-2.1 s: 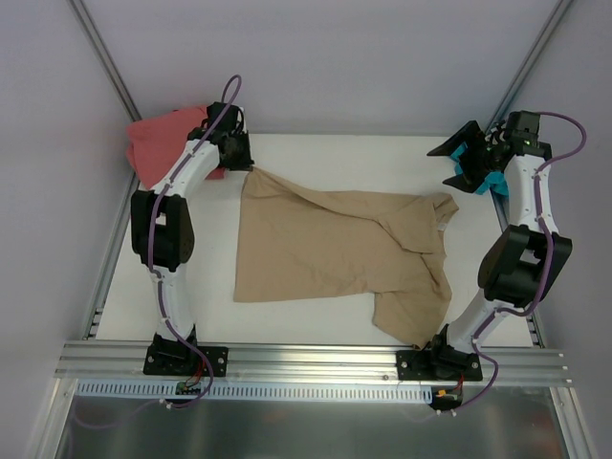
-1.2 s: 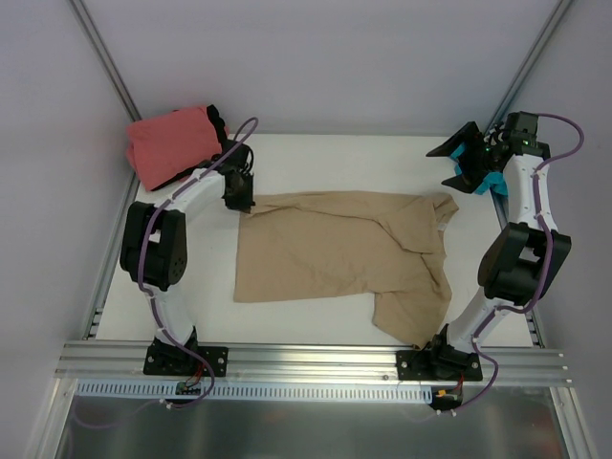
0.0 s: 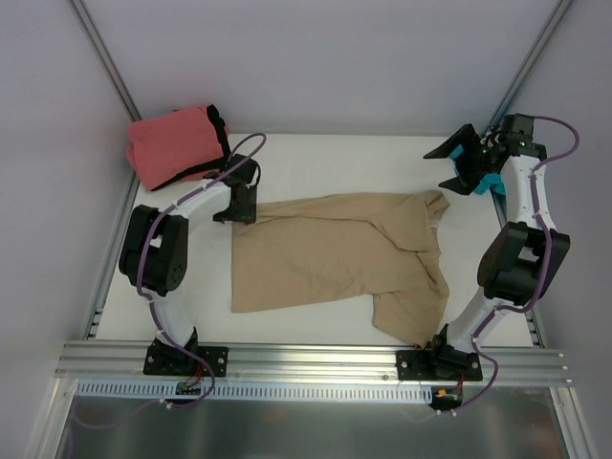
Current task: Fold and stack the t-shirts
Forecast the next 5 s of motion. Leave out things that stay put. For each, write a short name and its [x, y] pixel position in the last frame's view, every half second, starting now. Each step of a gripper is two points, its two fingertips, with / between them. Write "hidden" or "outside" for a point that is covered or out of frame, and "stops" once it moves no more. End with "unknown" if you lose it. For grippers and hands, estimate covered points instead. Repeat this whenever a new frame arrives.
robot's left gripper: [224, 221]/[246, 222] [238, 216]/[269, 215] [252, 197]/[281, 194] [252, 202]/[281, 202] [256, 212]/[286, 215] [257, 180]/[290, 181] [257, 176]/[290, 178] [256, 176]/[289, 178] [254, 177]/[287, 179] [253, 179]/[287, 181] [252, 182]/[286, 184]
robot's right gripper: [425, 158]/[439, 184] [424, 156]/[439, 183] [424, 155]/[438, 181] [424, 152]/[437, 179] [421, 157]/[433, 184] [389, 203]/[408, 225] [387, 223]/[408, 243] [385, 235]/[399, 247] [396, 234]/[396, 234] [410, 219]/[410, 220] [399, 207]/[424, 223]

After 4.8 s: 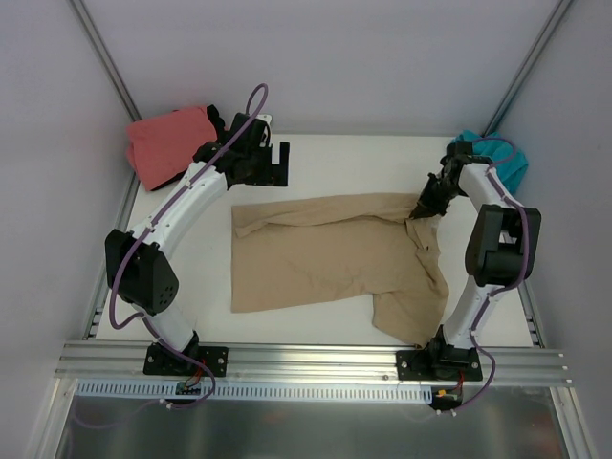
robot's right gripper: [412, 217]/[412, 217] [399, 210]/[424, 227] [387, 205]/[415, 220] [381, 220]/[404, 232] [392, 233]/[395, 234] [393, 232]/[408, 239] [394, 241]/[409, 248] [400, 244]/[401, 244] [401, 240]/[401, 240] [407, 235]/[407, 235] [401, 239]/[432, 249]

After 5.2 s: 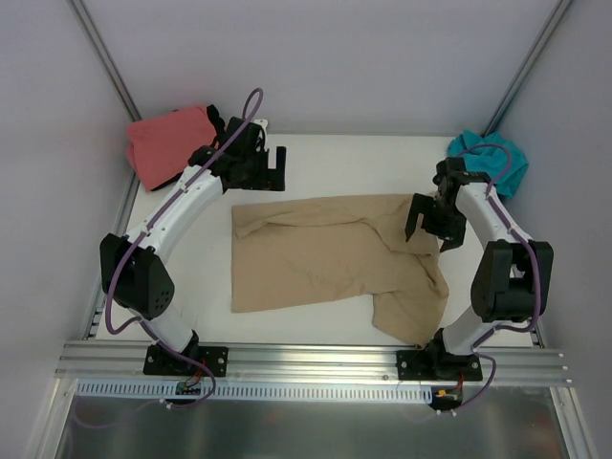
tan t-shirt: [344, 258] [344, 258] [344, 258] [344, 258] [344, 259] [344, 260] [345, 257] [345, 255] [340, 244] [337, 230] [336, 217]
robot's left gripper: [251, 185]/[284, 187] [255, 189]/[287, 191] [261, 195]/[292, 196] [259, 218]/[287, 212] [271, 232]/[296, 220] [262, 232]/[290, 223] [265, 216]/[292, 208] [259, 220]/[287, 212] [259, 204]/[287, 197] [263, 182]/[289, 175] [258, 166]/[284, 159]
robot's right gripper: [409, 240]/[441, 250] [412, 229]/[442, 241] [400, 172]/[428, 186] [378, 198]/[404, 211] [378, 199]/[404, 212] [376, 205]/[401, 218] [375, 199]/[399, 213] [375, 195]/[398, 211] [374, 191]/[396, 208] [375, 173]/[392, 192] [380, 159]/[397, 179]

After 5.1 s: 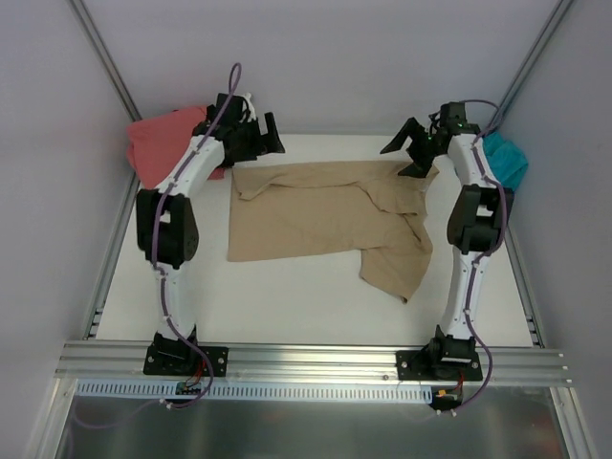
robot's left gripper: [257, 157]/[284, 150] [226, 249]/[255, 241] [224, 266]/[254, 257] [224, 261]/[254, 252] [214, 276]/[245, 267] [221, 261]/[250, 252] [232, 248]/[255, 241] [242, 253]/[243, 253] [235, 258]/[236, 258] [233, 243]/[234, 243] [238, 222]/[239, 222]
robot's right gripper: [382, 153]/[399, 173] [395, 236]/[421, 253] [393, 287]/[418, 305] [399, 290]/[399, 290] [408, 277]/[408, 277] [410, 283]/[410, 283] [411, 281]/[411, 281] [412, 280]/[412, 280] [415, 267]/[415, 267] [415, 236]/[415, 236] [406, 195]/[406, 195]

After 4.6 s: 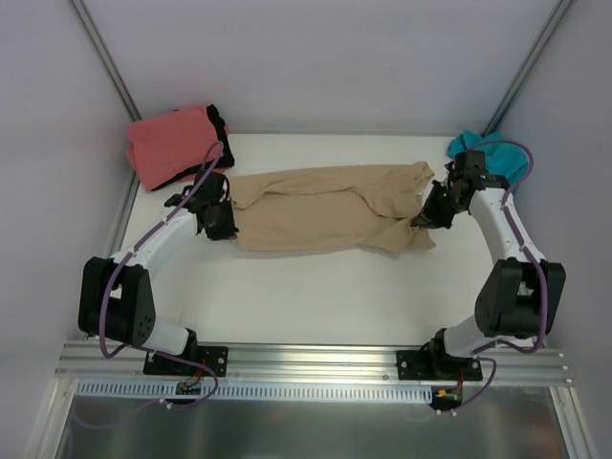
tan t-shirt: [332, 208] [332, 202] [330, 198] [326, 195] stops
robot's left gripper: [234, 237]/[235, 237] [238, 217]/[239, 217] [232, 210]/[233, 209] [224, 208]/[225, 208] [228, 194]/[229, 194] [229, 186]/[230, 186] [214, 191]/[240, 182] [202, 198]/[231, 189] [207, 194]/[236, 183] [218, 205]/[245, 196] [217, 187]/[242, 179]
robot's right gripper: [413, 225]/[413, 225] [404, 189]/[404, 189] [400, 175]/[400, 175] [405, 173]/[405, 173] [401, 179]/[401, 179] [388, 161]/[405, 181] [393, 155]/[413, 174] [393, 169]/[413, 187] [388, 168]/[409, 185] [387, 176]/[409, 194] [387, 181]/[410, 198]

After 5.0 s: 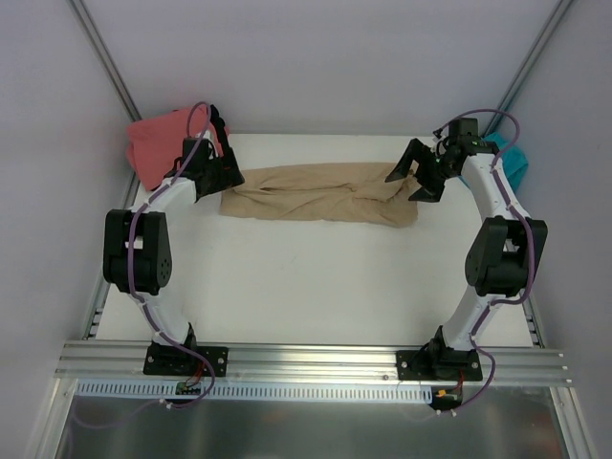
tan t-shirt: [325, 193] [325, 193] [325, 193] [325, 193] [324, 193] [323, 193] [321, 195] [320, 196] [317, 194] stops
robot's left gripper: [217, 187]/[242, 179] [220, 184]/[244, 175] [231, 181]/[231, 181] [230, 183]/[231, 183] [224, 181]/[225, 181] [220, 195]/[220, 195] [222, 209]/[223, 209] [231, 199]/[232, 199] [215, 195]/[216, 195] [208, 192]/[208, 192] [194, 190]/[222, 178]

